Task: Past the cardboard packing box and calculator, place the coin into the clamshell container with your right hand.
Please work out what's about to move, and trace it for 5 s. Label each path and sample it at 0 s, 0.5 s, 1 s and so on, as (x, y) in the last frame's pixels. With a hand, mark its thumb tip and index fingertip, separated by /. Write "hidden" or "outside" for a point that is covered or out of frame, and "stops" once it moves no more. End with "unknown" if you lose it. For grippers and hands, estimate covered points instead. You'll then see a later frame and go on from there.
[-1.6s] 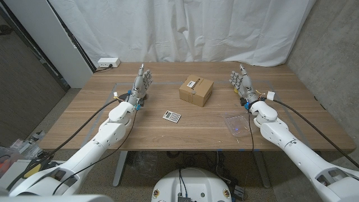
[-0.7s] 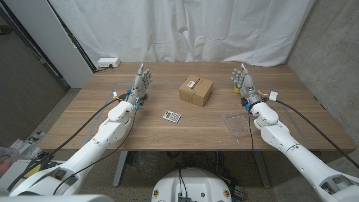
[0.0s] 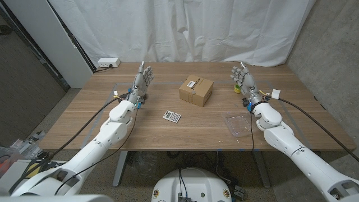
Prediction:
left robot hand: (143, 62)/(150, 67) (141, 63)/(148, 68) (139, 64)/(146, 69) (140, 66)/(146, 70) (141, 68)/(147, 71) (142, 68)/(147, 72) (144, 68)/(148, 71) (144, 69)/(149, 72) stops
right robot hand: (241, 62)/(233, 67) (239, 63)/(231, 67) (236, 64)/(229, 67) (231, 65)/(226, 67) (226, 67)/(222, 68) (222, 69)/(219, 69) (219, 71)/(218, 69) (215, 73)/(216, 69) (210, 76)/(213, 69) (204, 80)/(210, 70) (200, 82)/(207, 70)

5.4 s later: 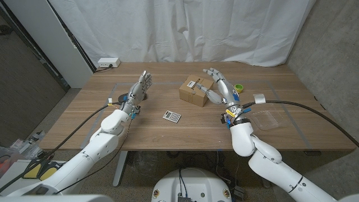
right robot hand: (197, 84)/(204, 70) (194, 86)/(200, 70) (193, 88)/(197, 72) (192, 89)/(195, 74) (190, 92)/(193, 77) (188, 95)/(190, 81) (187, 96)/(189, 84) (188, 97)/(189, 85) stops

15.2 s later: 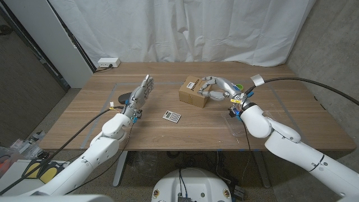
small coin: (199, 92) (204, 93) (209, 94) (217, 96) (223, 99) (228, 102) (231, 105) (234, 107) (235, 110) (236, 114) (236, 119)
right robot hand: (199, 93)/(199, 91) (204, 94)/(205, 92) (209, 95)/(211, 93) (217, 97)/(218, 94) (223, 100)/(224, 98) (228, 103)/(229, 101) (231, 106)/(232, 104) (234, 108)/(234, 106) (236, 111)/(235, 109) (238, 114)/(236, 111) (239, 116)/(237, 113)

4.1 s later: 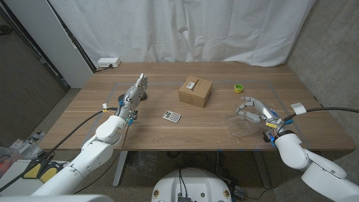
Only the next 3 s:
small coin: (236, 111) (236, 115) (236, 120) (236, 123) (236, 124) stops
right robot hand: (237, 112)/(236, 110) (238, 114)/(236, 112) (240, 116)/(237, 113) (240, 117)/(238, 114) (238, 114)/(236, 110) (235, 110)/(235, 105) (233, 107)/(234, 102)

